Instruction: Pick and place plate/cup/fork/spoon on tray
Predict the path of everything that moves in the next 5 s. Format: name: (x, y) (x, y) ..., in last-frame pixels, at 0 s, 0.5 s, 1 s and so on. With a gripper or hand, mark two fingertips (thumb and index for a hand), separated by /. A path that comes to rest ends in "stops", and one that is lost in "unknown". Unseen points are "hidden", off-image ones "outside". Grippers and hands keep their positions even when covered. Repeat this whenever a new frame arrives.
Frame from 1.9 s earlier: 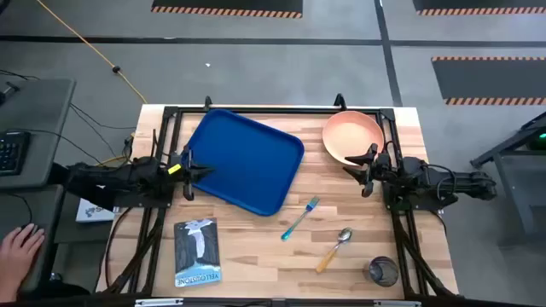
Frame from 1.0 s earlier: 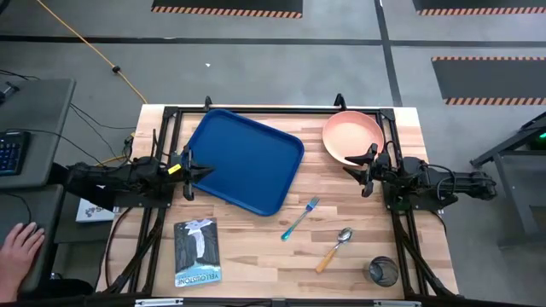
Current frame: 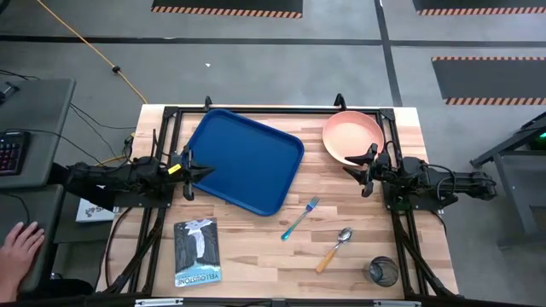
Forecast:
human hand: (2, 245)/(21, 223) (0, 248)/(10, 230) (0, 249)/(9, 231) (0, 249)/(8, 231) (0, 249)/(8, 231) (0, 249)/(8, 231) (0, 249)/(9, 231) (0, 249)/(9, 231) outside outside outside

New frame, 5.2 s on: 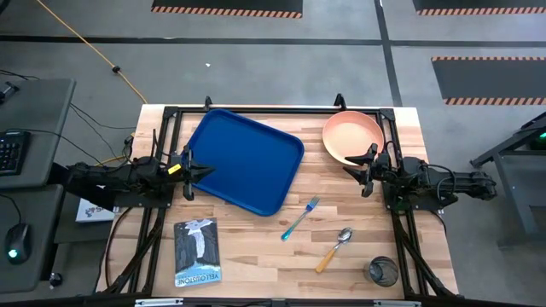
robot's left gripper: (215, 169)/(215, 169) (215, 169)/(215, 169) (215, 169)/(215, 169) (215, 169)/(215, 169) (215, 169)/(215, 169) (214, 162)/(214, 163) (247, 191)/(247, 191) (267, 204)/(267, 204) (281, 209)/(281, 209) (300, 177)/(300, 177) (288, 169)/(288, 169)

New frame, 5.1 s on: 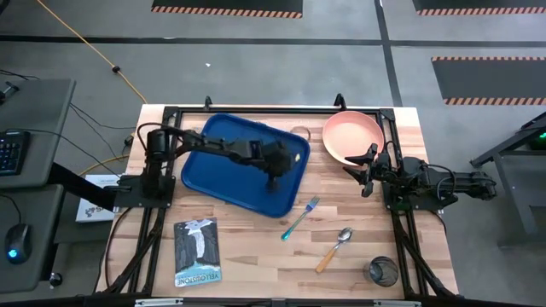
blue tray: (246, 165) (243, 176) (243, 176) (247, 176) (256, 175) (265, 169) stops
robot's left gripper: (284, 176)/(284, 176) (267, 204)/(267, 204) (236, 199)/(236, 199) (222, 200)/(222, 200) (248, 200)/(248, 200) (249, 190)/(249, 190) (259, 167)/(259, 167) (251, 159)/(251, 159) stops
robot's right gripper: (343, 167)/(344, 159) (343, 167)/(344, 159) (343, 167)/(344, 159) (343, 167)/(344, 159) (343, 167)/(344, 159) (343, 167)/(344, 159) (343, 167)/(344, 159) (348, 160)/(348, 153) (345, 153)/(344, 145) (321, 169)/(326, 164) (333, 169)/(333, 169)

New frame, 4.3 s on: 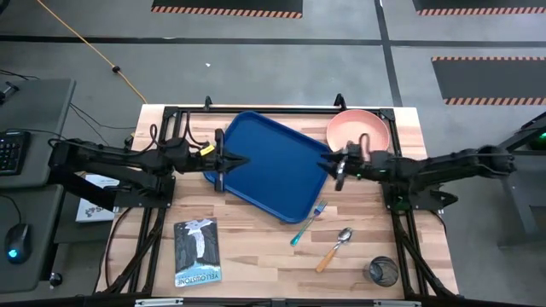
blue tray: (269, 166) (266, 165) (263, 164) (261, 164) (260, 164) (260, 164) (258, 163) (257, 163) stops
robot's left gripper: (250, 161)/(250, 161) (250, 162)/(250, 162) (250, 159)/(250, 159) (236, 144)/(236, 144) (228, 155)/(228, 155) (221, 161)/(221, 161) (218, 165)/(218, 165) (218, 177)/(218, 177) (216, 174)/(216, 174) (219, 167)/(219, 167) (246, 148)/(246, 148)
robot's right gripper: (317, 162)/(319, 156) (333, 171)/(333, 170) (330, 167)/(330, 167) (321, 151)/(321, 151) (319, 168)/(319, 168) (322, 177)/(322, 177) (316, 175)/(316, 175) (314, 159)/(314, 159) (312, 156)/(312, 156) (321, 149)/(321, 149) (324, 154)/(329, 150)

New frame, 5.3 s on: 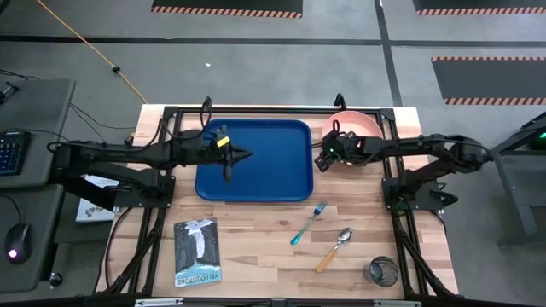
pink plate: (352, 137) (352, 137) (354, 137) (328, 116) (294, 137) (267, 153) stops
robot's left gripper: (253, 154)/(253, 154) (252, 166)/(252, 166) (241, 158)/(241, 158) (233, 153)/(233, 153) (233, 155)/(233, 155) (235, 157)/(235, 157) stops
robot's right gripper: (320, 153)/(330, 146) (321, 153)/(330, 147) (327, 149)/(327, 149) (304, 139)/(305, 139) (268, 179)/(268, 179) (260, 182)/(260, 182) (259, 182)/(259, 179) (280, 177)/(283, 165) (304, 170)/(309, 161) (304, 192)/(305, 180) (352, 232)/(358, 222)

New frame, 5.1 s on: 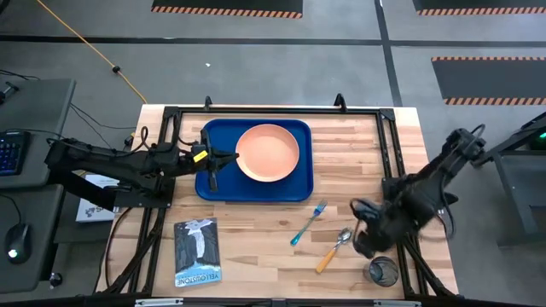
pink plate: (268, 153) (268, 153) (268, 153) (268, 153) (268, 153) (268, 153) (268, 153) (268, 153) (258, 158) stops
gray transparent cup: (381, 271) (381, 271) (381, 271) hidden hidden hidden hidden (307, 136) (297, 139) stops
robot's right gripper: (359, 242)/(366, 231) (379, 265)/(387, 254) (379, 265)/(387, 254) (380, 262)/(387, 252) (379, 250)/(379, 249) (327, 183)/(327, 183) (315, 121)/(315, 121) (315, 127)/(315, 127) (306, 135)/(306, 135) (307, 131)/(307, 131) (304, 129)/(304, 129)

